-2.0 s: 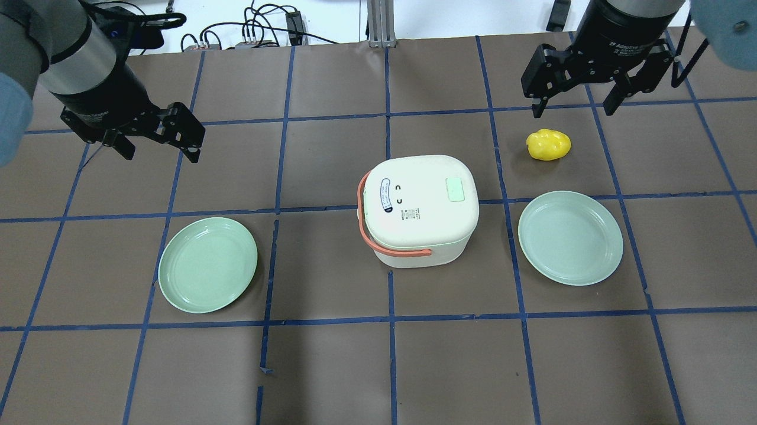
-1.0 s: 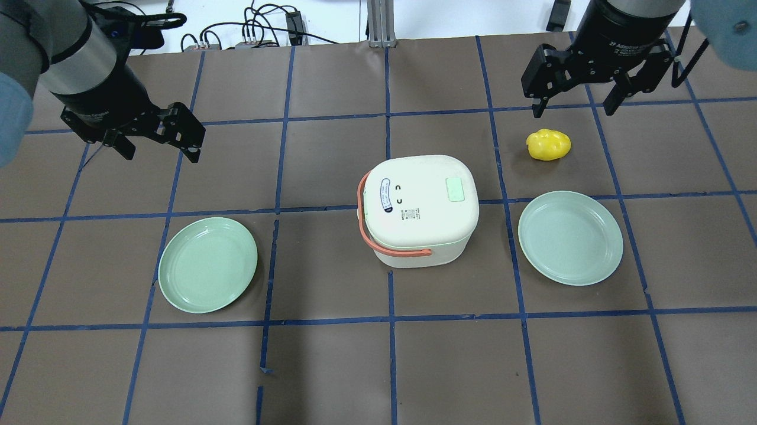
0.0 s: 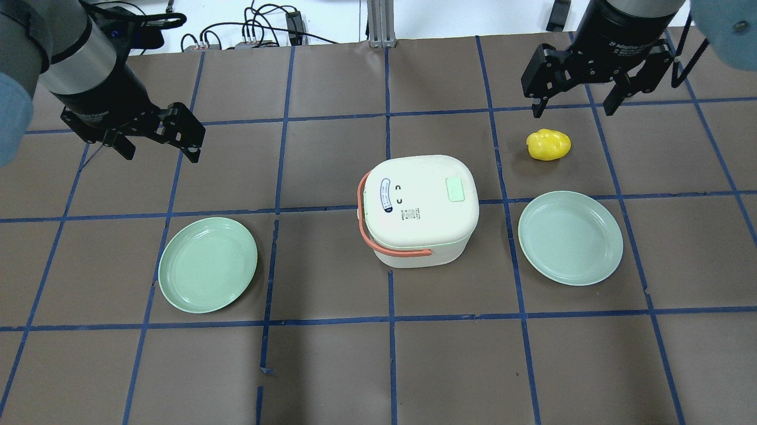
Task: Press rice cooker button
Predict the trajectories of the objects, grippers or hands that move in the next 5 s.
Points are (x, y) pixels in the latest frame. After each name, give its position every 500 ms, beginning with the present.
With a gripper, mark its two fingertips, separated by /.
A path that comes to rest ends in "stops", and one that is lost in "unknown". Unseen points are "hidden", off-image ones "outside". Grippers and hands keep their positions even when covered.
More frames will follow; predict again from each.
robot's right gripper: (539, 111)/(606, 109) (539, 111)/(605, 109) (538, 111)/(605, 109) (538, 110)/(604, 109) (528, 114)/(581, 117) (502, 151)/(503, 152) (467, 166)/(468, 167) (462, 175)/(463, 175) stops

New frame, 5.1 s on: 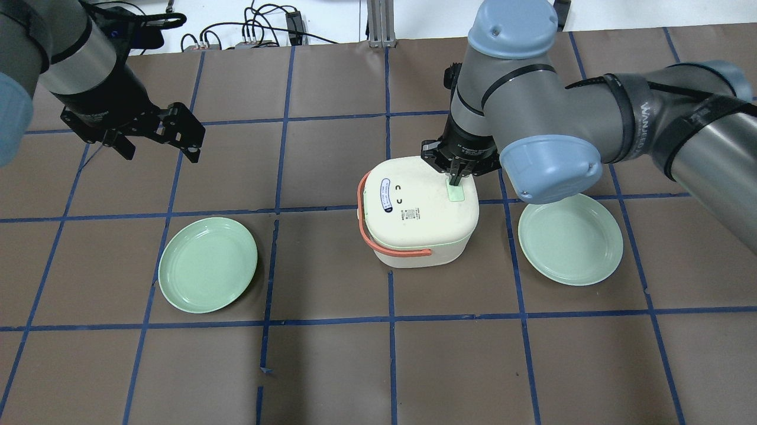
robot's right gripper: (457, 177)/(458, 177) (458, 178)/(458, 178) (458, 181)/(459, 181) (458, 183)/(459, 183) (458, 182)/(458, 182) (456, 174)/(459, 174) (462, 155)/(468, 156) (491, 141)/(502, 141) (527, 127)/(558, 128) (541, 120)/(595, 117) (538, 116)/(604, 113)

